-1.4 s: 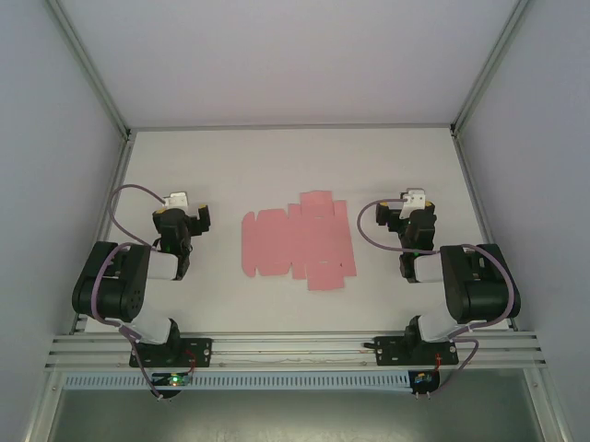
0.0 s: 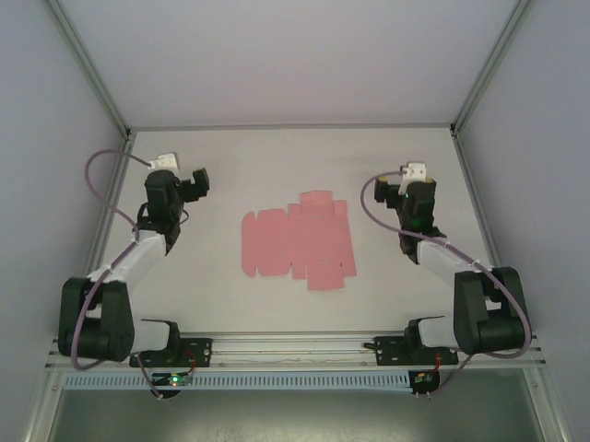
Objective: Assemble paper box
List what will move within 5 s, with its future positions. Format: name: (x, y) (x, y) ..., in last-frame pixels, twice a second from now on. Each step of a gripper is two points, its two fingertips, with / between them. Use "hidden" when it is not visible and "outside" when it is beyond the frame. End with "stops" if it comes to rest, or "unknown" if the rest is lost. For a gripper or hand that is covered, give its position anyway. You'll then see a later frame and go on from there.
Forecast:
pink paper box: (300, 240) (299, 237) (298, 235) (300, 232) (306, 230) (306, 230) (306, 230) (308, 218) (303, 202) stops
robot's left gripper: (166, 175)/(198, 169) (207, 214)/(235, 205) (231, 231)/(256, 222) (244, 234)/(267, 224) (257, 225)/(275, 214) (255, 229)/(273, 220) (261, 229)/(264, 228) (269, 213)/(270, 213) (257, 207)/(257, 207) (254, 207)/(255, 207) (249, 209)/(249, 209)
robot's right gripper: (384, 177)/(418, 178) (330, 201)/(355, 200) (315, 217)/(335, 218) (319, 212)/(336, 214) (323, 210)/(341, 213) (323, 210)/(341, 213) (323, 211)/(341, 214) (328, 209)/(350, 208) (349, 217)/(369, 212) (343, 214)/(354, 208) (351, 197)/(357, 193)

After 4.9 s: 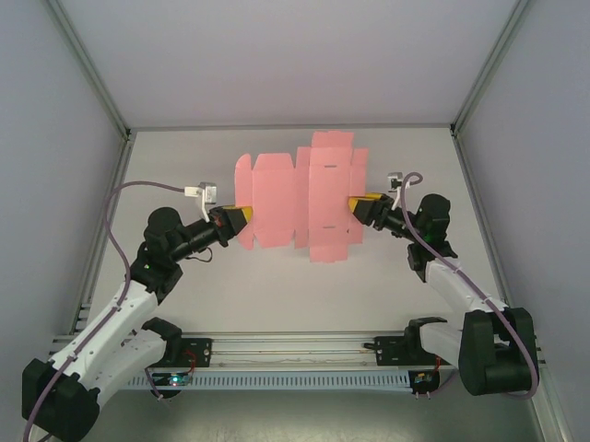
pink paper box: (302, 198) (298, 196) (294, 194) (291, 192) (290, 211) (289, 228) (289, 244) (291, 254) (296, 248) stops
robot's left gripper: (250, 208)/(251, 208) (244, 208)/(244, 208) (242, 207)/(242, 207) (240, 208)/(240, 208) (195, 236)/(223, 227) (193, 241)/(222, 231) (194, 243)/(223, 233) (197, 240)/(226, 231) (205, 232)/(235, 223) (213, 226)/(242, 218) (223, 222)/(253, 216)
robot's right gripper: (350, 200)/(356, 196) (351, 196)/(353, 194) (346, 203)/(347, 201) (344, 202)/(344, 202) (338, 214)/(338, 214) (329, 220)/(329, 220) (322, 217)/(323, 217) (310, 219)/(310, 219) (307, 215)/(307, 215) stops

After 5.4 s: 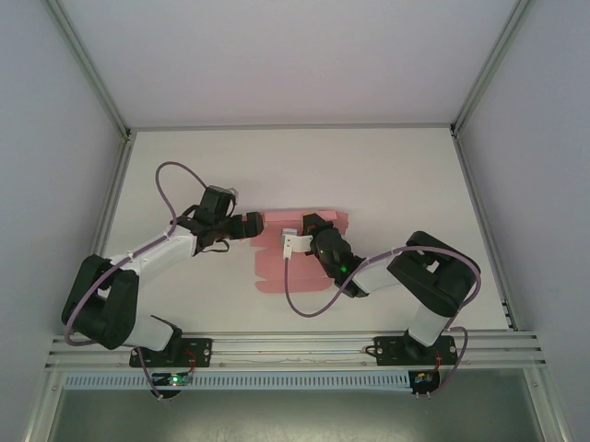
robot's left gripper: (231, 225)/(260, 222) (238, 223)/(266, 219) (244, 220)/(269, 212) (229, 214)/(255, 208) (238, 229)/(257, 226) (251, 223)/(258, 222) (253, 221)/(258, 220) (254, 219)/(258, 218) (260, 221)/(260, 221) (272, 235)/(273, 235) (275, 242)/(275, 242)
robot's right gripper: (303, 215)/(303, 215) (305, 216)/(305, 216) (307, 216)/(307, 215) (312, 213)/(312, 213) (319, 209)/(319, 209) (320, 212)/(320, 212) (320, 212)/(320, 212) (321, 210)/(321, 209) (320, 212)/(320, 212) (313, 217)/(313, 217) (306, 221)/(306, 221)

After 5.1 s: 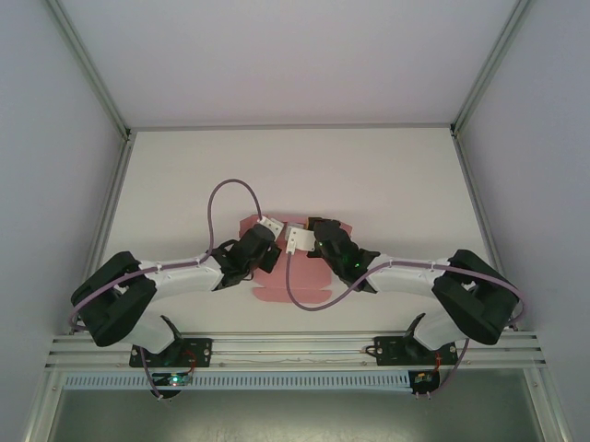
robot's left gripper: (275, 243)/(275, 243) (263, 230)/(277, 236) (229, 223)/(263, 230) (211, 223)/(244, 222) (192, 214)/(223, 203) (216, 205)/(245, 198) (240, 212)/(259, 211) (244, 219)/(253, 219) (259, 229)/(260, 229) stops

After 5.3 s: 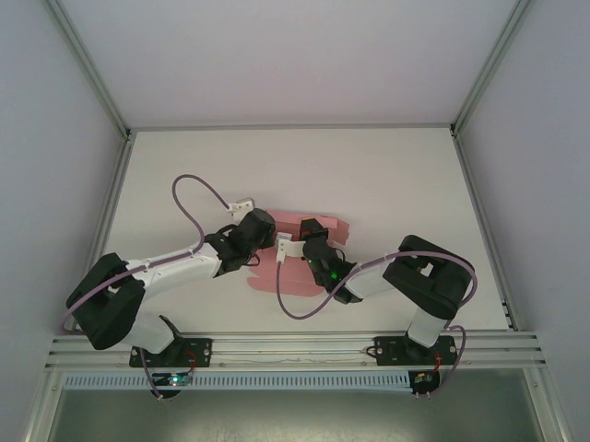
robot's left gripper: (262, 227)/(263, 227) (253, 220)/(267, 217) (193, 215)/(225, 202) (221, 227)/(252, 223) (238, 232)/(262, 234) (248, 226)/(267, 230) (256, 222)/(274, 227) (260, 227)/(277, 233) (260, 232)/(274, 238) (263, 228)/(275, 234) (269, 225)/(278, 229)

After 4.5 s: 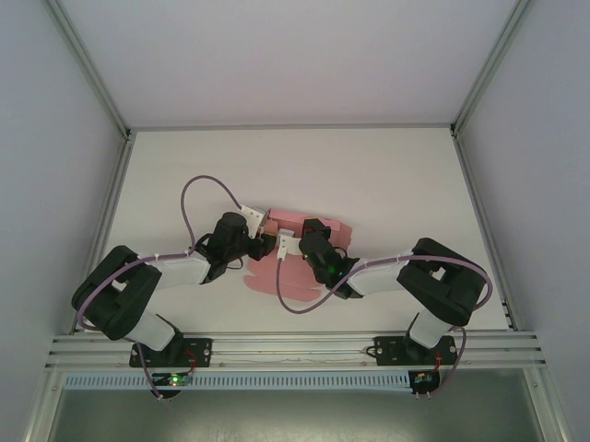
robot's left gripper: (263, 228)/(275, 234) (269, 225)/(278, 229) (270, 223)/(273, 225) (271, 221)/(273, 221) (270, 221)/(273, 222) (268, 226)/(272, 227) (270, 225)/(272, 225) (266, 226)/(268, 226) (265, 216)/(267, 216) stops
robot's right gripper: (306, 221)/(306, 221) (304, 224)/(305, 224) (306, 224)/(306, 224) (308, 223)/(308, 223) (309, 223)/(309, 223) (309, 224)/(309, 223) (309, 223)/(309, 223) (308, 224)/(310, 216) (302, 218)/(323, 189) (346, 198)/(383, 179) (331, 212)/(361, 192)

